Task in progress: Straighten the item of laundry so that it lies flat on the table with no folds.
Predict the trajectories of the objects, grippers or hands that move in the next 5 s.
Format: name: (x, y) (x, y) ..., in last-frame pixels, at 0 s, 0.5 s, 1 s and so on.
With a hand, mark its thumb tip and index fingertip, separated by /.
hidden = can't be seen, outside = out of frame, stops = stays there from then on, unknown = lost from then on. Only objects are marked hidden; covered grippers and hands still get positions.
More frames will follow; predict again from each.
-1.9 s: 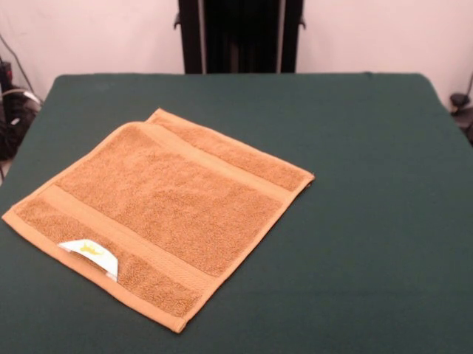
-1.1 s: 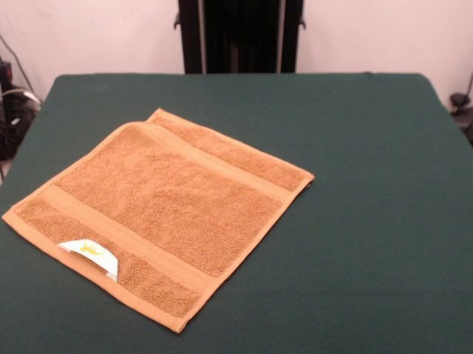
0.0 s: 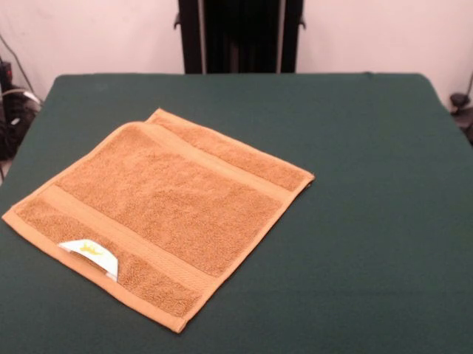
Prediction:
white paper sign with red lettering: hidden hidden (273, 218) (233, 175) (248, 180) (229, 173) (201, 189) (191, 191) (184, 194) (183, 201) (177, 200)
hand on the left: outside outside (120, 344)/(111, 336) (69, 311)/(63, 299) (85, 321)/(77, 308) (55, 319)/(47, 307) outside (6, 350)/(1, 341) outside outside outside
hand on the right: outside outside outside (430, 253)/(441, 246) (461, 275)/(465, 268) (456, 268)/(463, 260) (445, 285)/(455, 277) (442, 283)/(453, 276) (438, 282)/(448, 275) (444, 287)/(455, 280) (448, 289)/(459, 282)

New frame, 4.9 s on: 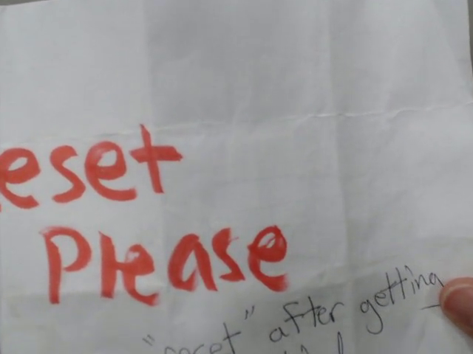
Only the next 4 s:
white paper sign with red lettering: (177, 201) (174, 199) (180, 199) (186, 195) (188, 195) (189, 197) (193, 195) (188, 186) (184, 181)
hand on the right: (448, 290)/(458, 282) (449, 286)/(460, 279) (450, 286)/(460, 279) (454, 282)/(464, 275) (457, 285)/(467, 277) (452, 287)/(463, 280) (457, 287)/(467, 280) (465, 281)/(471, 273) (469, 277)/(472, 269)

